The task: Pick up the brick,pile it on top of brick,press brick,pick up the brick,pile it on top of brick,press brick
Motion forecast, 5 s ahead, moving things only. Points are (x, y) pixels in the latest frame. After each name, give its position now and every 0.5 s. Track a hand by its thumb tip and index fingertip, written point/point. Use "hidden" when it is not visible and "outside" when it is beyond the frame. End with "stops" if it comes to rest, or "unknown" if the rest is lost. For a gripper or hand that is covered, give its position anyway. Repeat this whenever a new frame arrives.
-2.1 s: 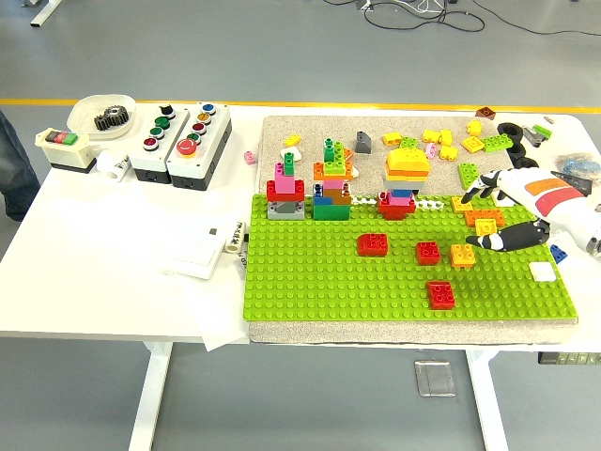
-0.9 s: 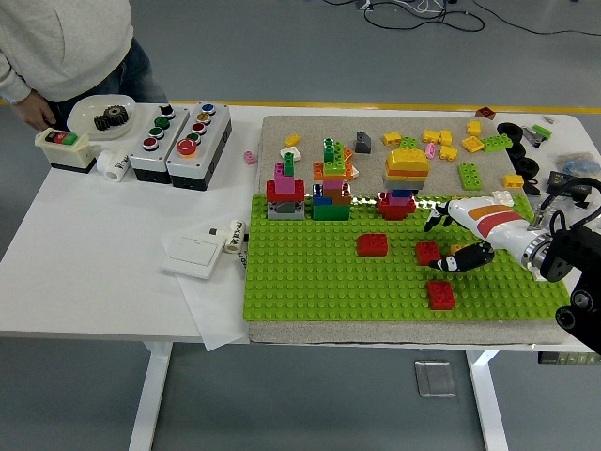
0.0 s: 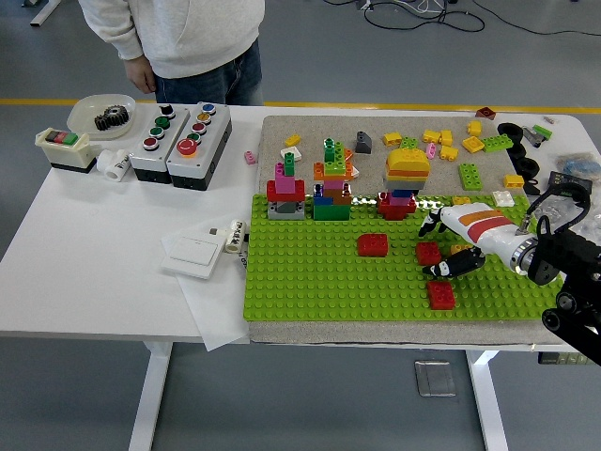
red square brick: (428, 253) (427, 253) (429, 251) (428, 247) (428, 256) (431, 277) (440, 284) (444, 286) stops
white and black robot hand: (423, 270)/(420, 236) (419, 262)/(423, 240) (418, 256)/(425, 238) (417, 253)/(423, 235) (419, 263)/(424, 243) (424, 284)/(427, 263) (433, 291)/(436, 271) (437, 293)/(441, 273) stops
human hand, bare wrist on the left: (153, 89)/(148, 93) (158, 63)/(153, 70) (142, 58)/(138, 65) outside outside outside outside outside outside outside outside

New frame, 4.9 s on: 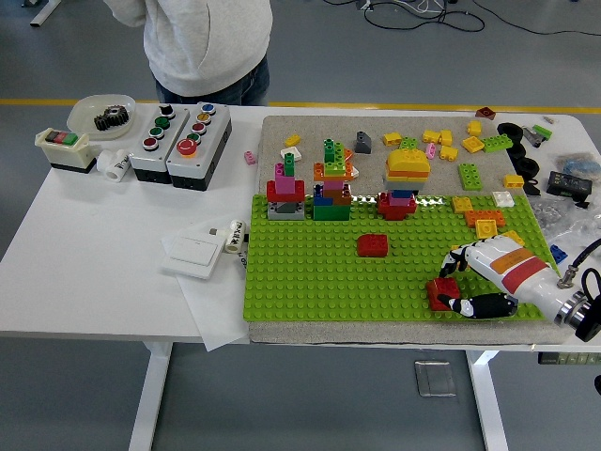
white and black robot hand: (438, 297)/(441, 277) (438, 298)/(441, 278) (439, 299)/(442, 278) (439, 300)/(442, 279) (439, 298)/(441, 271) (438, 308)/(437, 269) (438, 324)/(435, 282) (444, 328)/(440, 282) (448, 329)/(445, 283) (449, 333)/(447, 287) (448, 337)/(446, 291)

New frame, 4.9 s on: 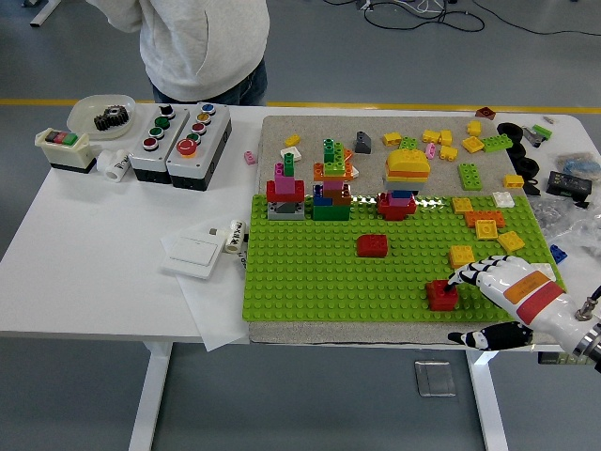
white and black robot hand: (448, 336)/(446, 290) (448, 338)/(447, 291) (449, 338)/(447, 291) (449, 337)/(447, 291) (447, 329)/(446, 284) (435, 298)/(439, 255) (412, 273)/(420, 231) (390, 263)/(399, 225) (378, 261)/(387, 226) (371, 262)/(381, 229) (371, 260)/(382, 234)
human hand, bare wrist on the left: outside outside (144, 43)/(146, 50) (184, 43)/(184, 53) (240, 40)/(237, 49) (312, 46)/(304, 52) (364, 30)/(356, 34) outside outside outside outside

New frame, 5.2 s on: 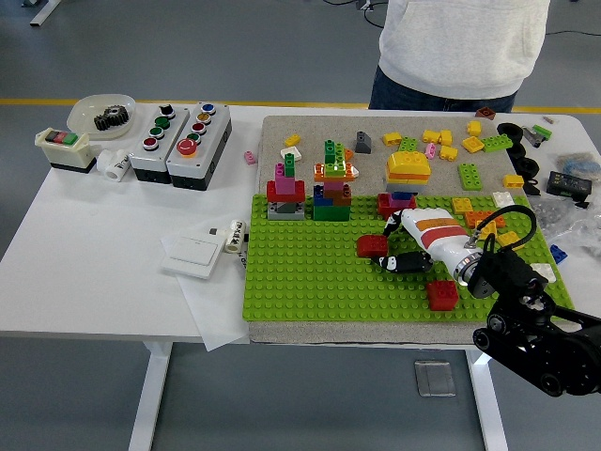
red brick with rounded end: (372, 246) (372, 246) (375, 244) (377, 242) (390, 239) (420, 243) (434, 260) (434, 279) (435, 281) (440, 281) (444, 283)
white and black robot hand: (372, 259)/(384, 237) (371, 256)/(382, 235) (374, 254)/(386, 236) (375, 251)/(389, 234) (389, 249)/(402, 231) (419, 253)/(431, 234) (435, 270)/(445, 250) (437, 289)/(443, 267) (437, 291)/(444, 269) (442, 291)/(449, 270) (447, 293)/(453, 271)

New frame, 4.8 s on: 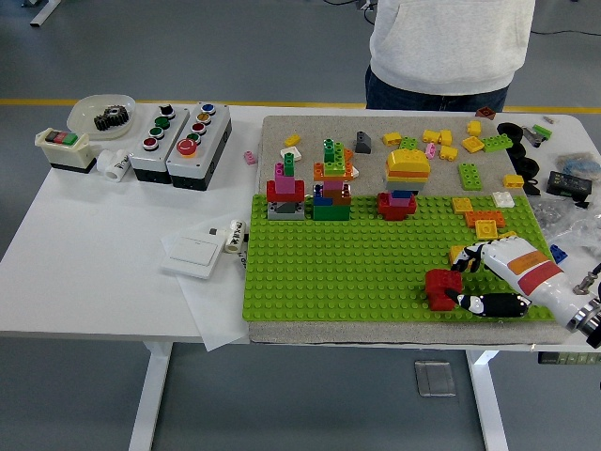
white and black robot hand: (446, 292)/(453, 271) (448, 294)/(454, 272) (447, 295)/(454, 271) (446, 295)/(454, 271) (445, 297)/(454, 272) (445, 300)/(453, 272) (445, 302)/(448, 271) (443, 305)/(443, 272) (441, 299)/(437, 236) (452, 270)/(454, 200) (445, 296)/(445, 245)

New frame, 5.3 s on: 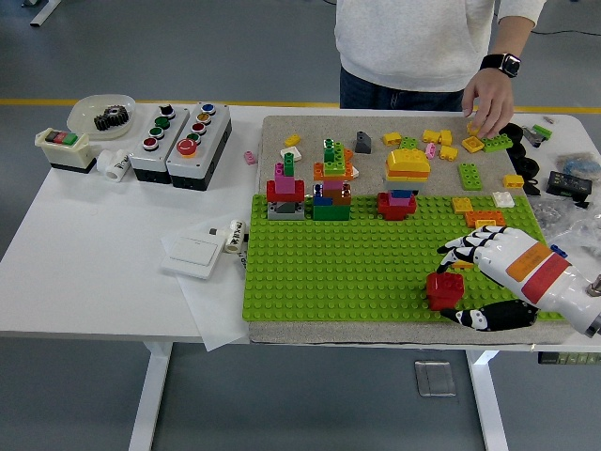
white and black robot hand: (440, 312)/(439, 272) (443, 313)/(446, 279) (447, 316)/(451, 285) (447, 318)/(451, 288) (448, 318)/(451, 290) (446, 321)/(450, 293) (445, 324)/(449, 296) (444, 323)/(448, 296) (446, 305)/(450, 279) (465, 268)/(474, 227) (486, 226)/(502, 167)
human hand, with wristwatch on the right: (466, 115)/(472, 131) (407, 159)/(421, 186) (408, 169)/(421, 195) (404, 167)/(420, 195) (404, 167)/(420, 195) (404, 167)/(420, 196) (404, 167)/(420, 196) (404, 167)/(420, 196) (409, 160)/(424, 186) (235, 99)/(240, 117) (17, 26)/(9, 33)

